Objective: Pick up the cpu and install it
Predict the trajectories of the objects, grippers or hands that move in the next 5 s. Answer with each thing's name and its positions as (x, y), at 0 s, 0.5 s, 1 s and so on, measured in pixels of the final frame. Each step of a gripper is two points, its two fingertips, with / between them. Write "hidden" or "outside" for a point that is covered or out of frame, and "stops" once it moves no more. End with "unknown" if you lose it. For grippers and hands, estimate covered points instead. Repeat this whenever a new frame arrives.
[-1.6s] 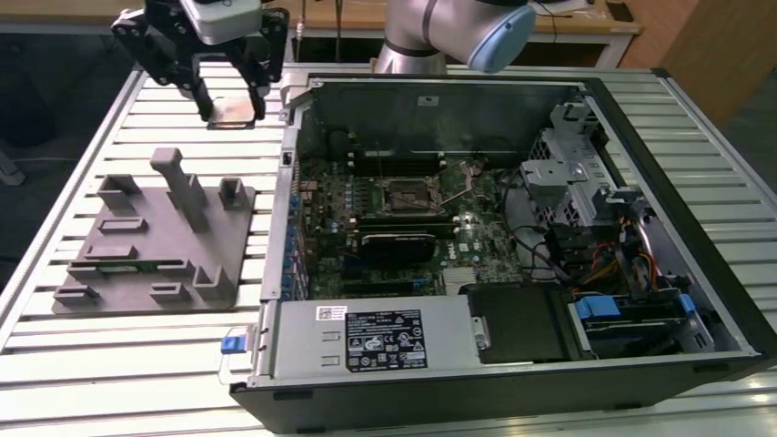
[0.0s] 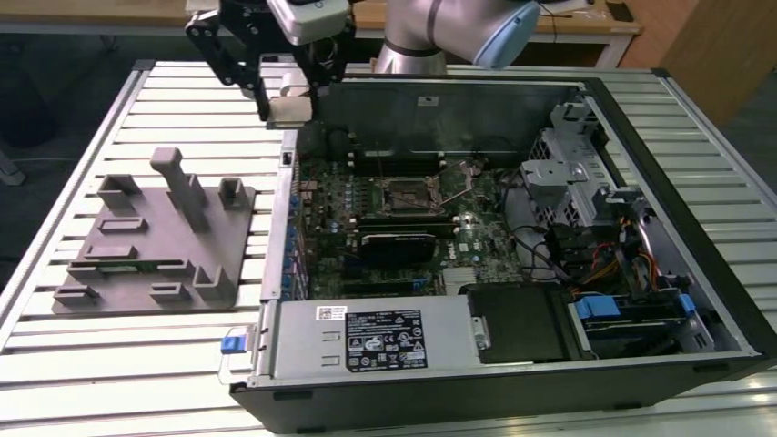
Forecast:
square silver CPU: (289, 112) (307, 111) (326, 110) (345, 110) (362, 110) (381, 110) (398, 110) (410, 110) (422, 110) (422, 116) (422, 122)
gripper: (318, 124)/(275, 126) (334, 124)/(291, 126) (351, 124)/(309, 125) (368, 124)/(326, 125) (386, 124)/(344, 125) (405, 123)/(364, 125) (424, 123)/(383, 125) (440, 123)/(400, 124) (442, 123)/(401, 124) (441, 127)/(401, 129) (440, 134)/(400, 135)

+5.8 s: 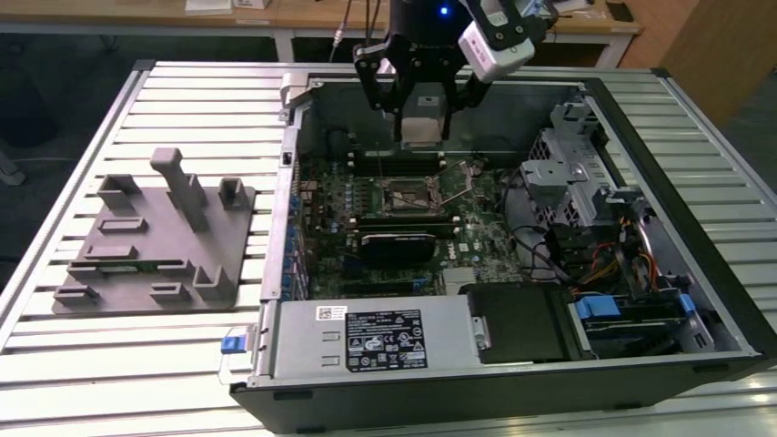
square silver CPU: (421, 131) (421, 137) (420, 143) (419, 148) (418, 153) (418, 158) (417, 163) (416, 168) (416, 171) stops
gripper: (439, 143)/(400, 145) (437, 149)/(399, 151) (436, 154)/(399, 156) (436, 157)/(399, 159) (435, 161)/(398, 163) (434, 167)/(398, 168) (433, 172)/(397, 173) (433, 177)/(397, 178) (432, 180)/(397, 182) stops

